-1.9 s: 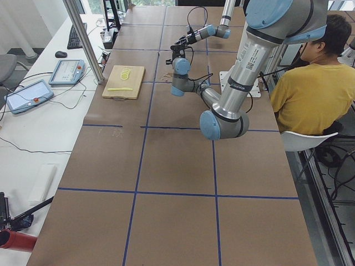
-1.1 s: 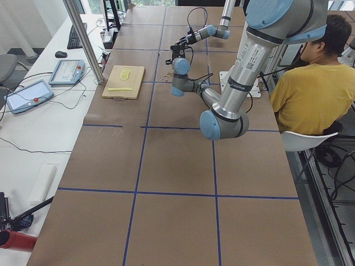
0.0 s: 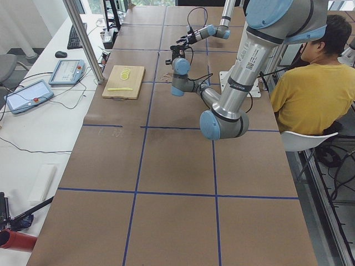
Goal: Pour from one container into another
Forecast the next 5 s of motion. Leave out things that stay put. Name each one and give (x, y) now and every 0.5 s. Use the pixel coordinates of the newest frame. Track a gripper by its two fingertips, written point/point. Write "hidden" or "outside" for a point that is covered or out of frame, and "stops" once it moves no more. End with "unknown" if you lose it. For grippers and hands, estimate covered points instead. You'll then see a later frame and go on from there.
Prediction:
steel double-cone jigger: hidden hidden hidden hidden hidden hidden hidden hidden (165, 61) (159, 64) (154, 67)
robot's left gripper: (173, 61)/(176, 61) (173, 61)/(176, 61) (173, 61)/(176, 61) (173, 62)/(176, 62) (173, 62)/(176, 62) (172, 61)/(175, 61) (170, 58)/(173, 58) (168, 59)/(171, 59) (162, 63)/(165, 62) (153, 68)/(156, 66) (152, 73)/(154, 71)
robot's right gripper: (176, 50)/(176, 44) (176, 46)/(175, 40) (170, 41)/(168, 34) (163, 31)/(161, 25) (166, 16)/(165, 10) (176, 7)/(177, 2) (181, 5)/(181, 0) stops

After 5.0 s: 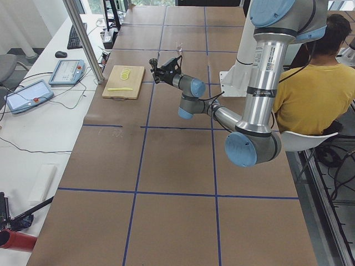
steel double-cone jigger: (154, 67) (156, 74) (158, 81) (158, 85) (158, 91) (158, 101) (158, 111) (160, 116) (164, 118) (167, 120) (172, 121)
robot's left gripper: (152, 73)/(154, 70) (155, 75)/(157, 72) (154, 85)/(156, 82) (155, 90)/(156, 87) (152, 94)/(153, 91) (152, 105)/(152, 102) (155, 117)/(155, 114) (156, 119)/(156, 116) (158, 120)/(159, 117) (164, 123)/(164, 120) (169, 124)/(169, 121)

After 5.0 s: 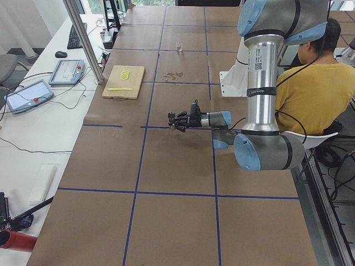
steel double-cone jigger: (171, 121) (175, 123) (177, 124) (178, 125) (178, 125) stops
robot's left gripper: (169, 124)/(169, 121) (172, 126)/(173, 123) (175, 127)/(175, 124) stops

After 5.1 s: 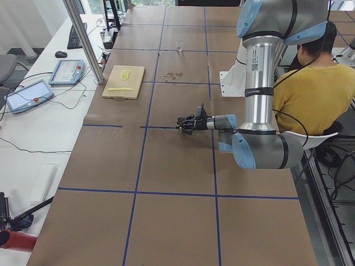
robot's left gripper: (176, 127)/(177, 123) (176, 128)/(177, 123) (176, 128)/(178, 121) (176, 129)/(179, 117) (175, 124)/(177, 111) (175, 116)/(178, 103) (174, 103)/(180, 92) (179, 84)/(187, 72) (182, 65)/(189, 54) (170, 55)/(179, 47) (147, 60)/(159, 55)

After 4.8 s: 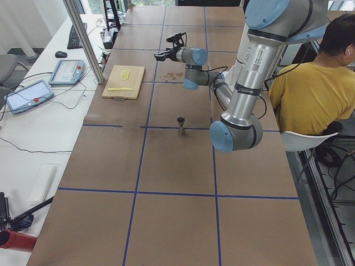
robot's left gripper: (155, 56)/(166, 50) (130, 78)/(143, 73) (105, 120)/(120, 112) (124, 187)/(134, 170) (151, 191)/(157, 173) (146, 190)/(154, 172) (145, 195)/(154, 176) (145, 195)/(154, 176) (149, 198)/(157, 178) stops

